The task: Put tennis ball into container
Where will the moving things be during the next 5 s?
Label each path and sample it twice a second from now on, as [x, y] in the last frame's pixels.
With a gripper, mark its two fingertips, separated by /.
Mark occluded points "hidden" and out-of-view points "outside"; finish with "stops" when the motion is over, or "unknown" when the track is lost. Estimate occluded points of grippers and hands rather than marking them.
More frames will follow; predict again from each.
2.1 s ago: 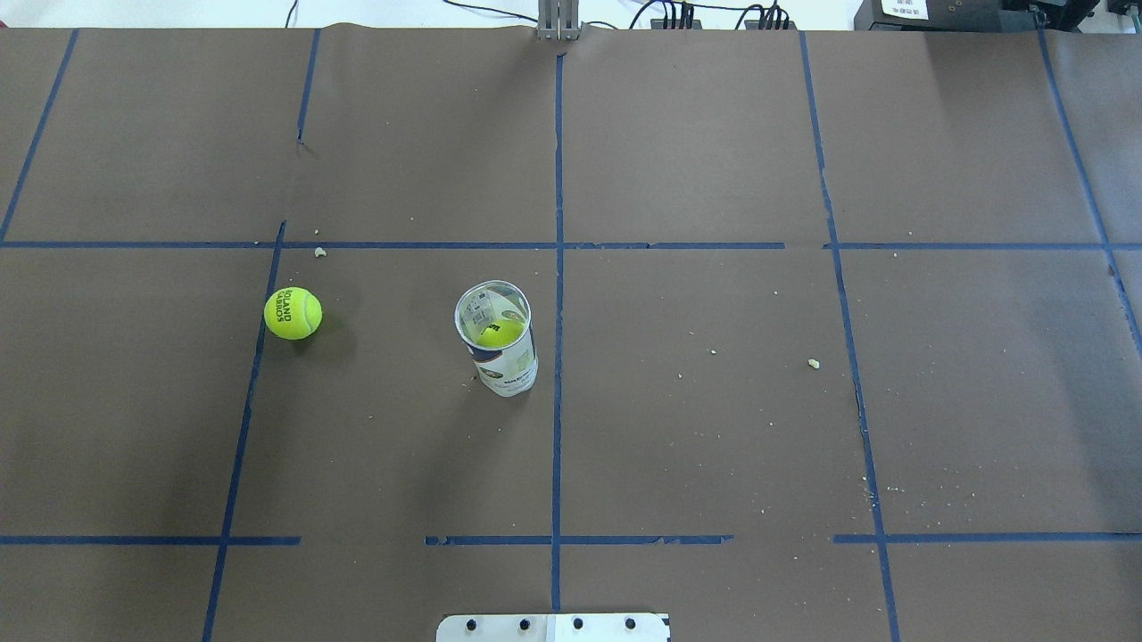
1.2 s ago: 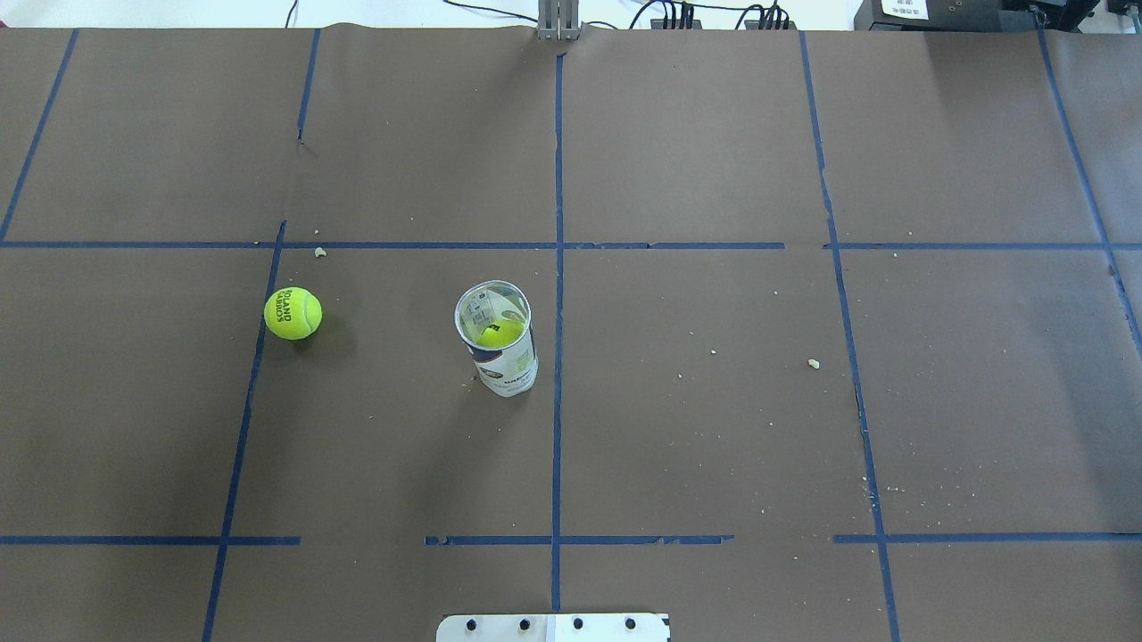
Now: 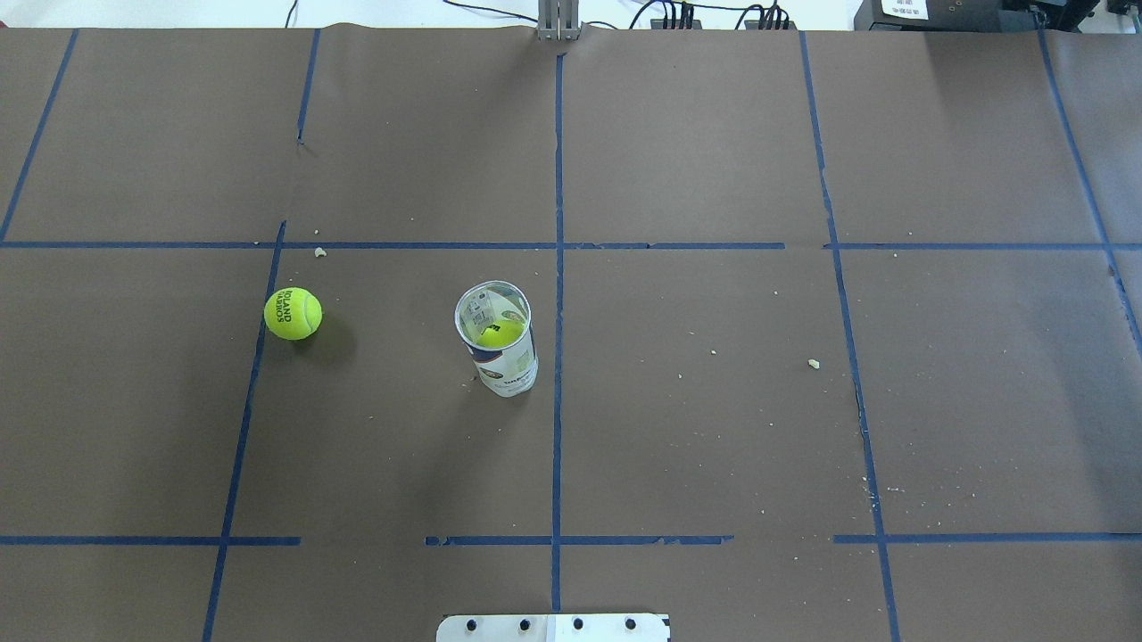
robot's left gripper: outside [54, 165]/[125, 165] [210, 228]/[281, 224] [237, 263]/[306, 259] [244, 282]/[312, 277] [252, 295]/[318, 292] [259, 303]/[323, 300] [261, 307]/[325, 305] [264, 311]/[328, 310] [276, 313]/[322, 311] [272, 305]/[320, 303]

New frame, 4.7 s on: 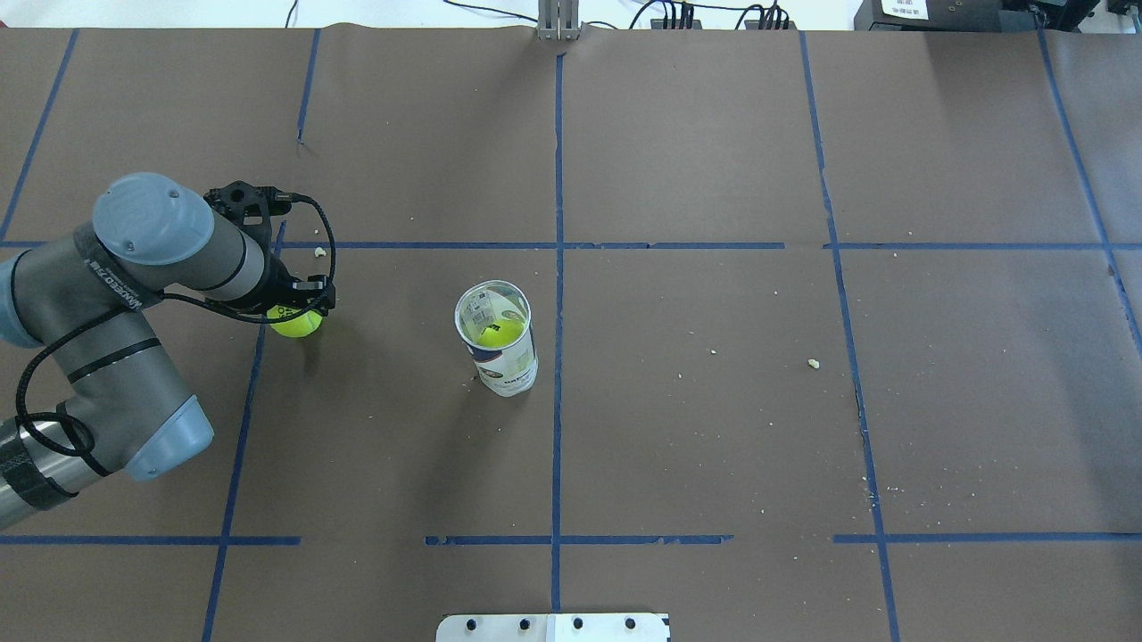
yellow tennis ball: [294, 310] [288, 304] [251, 275] [273, 267] [351, 281] [430, 295] [475, 305] [485, 311] [493, 318] stops
robot's left gripper: [277, 310]/[322, 308] [266, 298]/[316, 296] [214, 266]/[272, 259] [247, 277]/[309, 263] [361, 303]/[421, 284] [426, 306]/[485, 285] [456, 314]/[514, 293] [457, 314]/[516, 293] [443, 315]/[526, 285] [427, 315]/[512, 288] [302, 288]/[387, 284]

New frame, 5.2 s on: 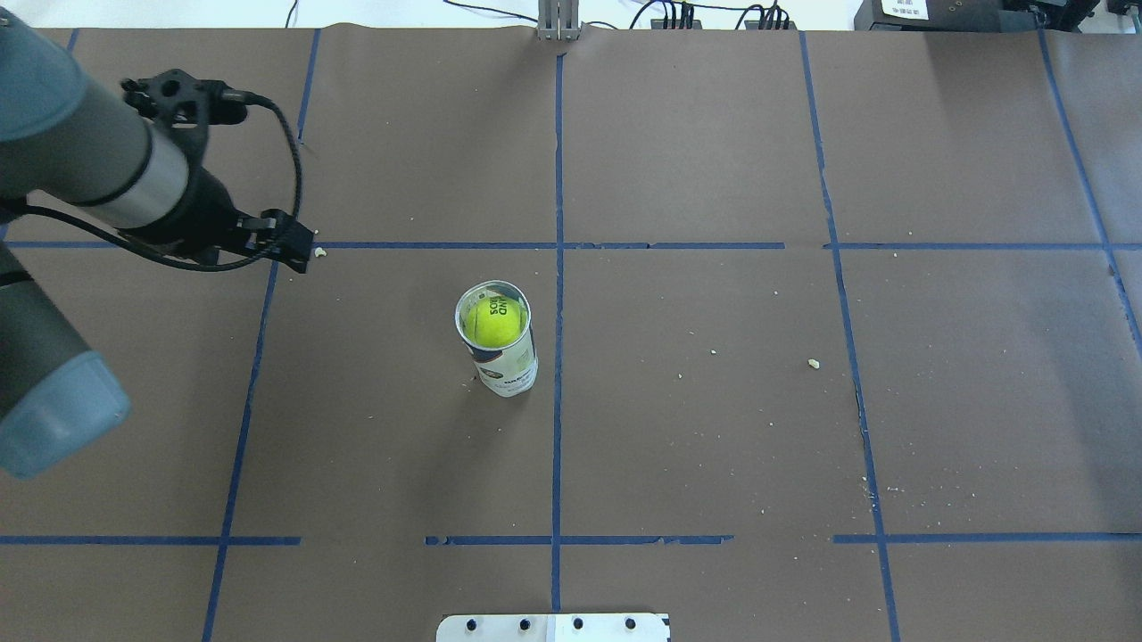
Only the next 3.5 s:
robot's left gripper: [220, 260]/[302, 264] outside/[74, 233] outside outside outside outside outside outside

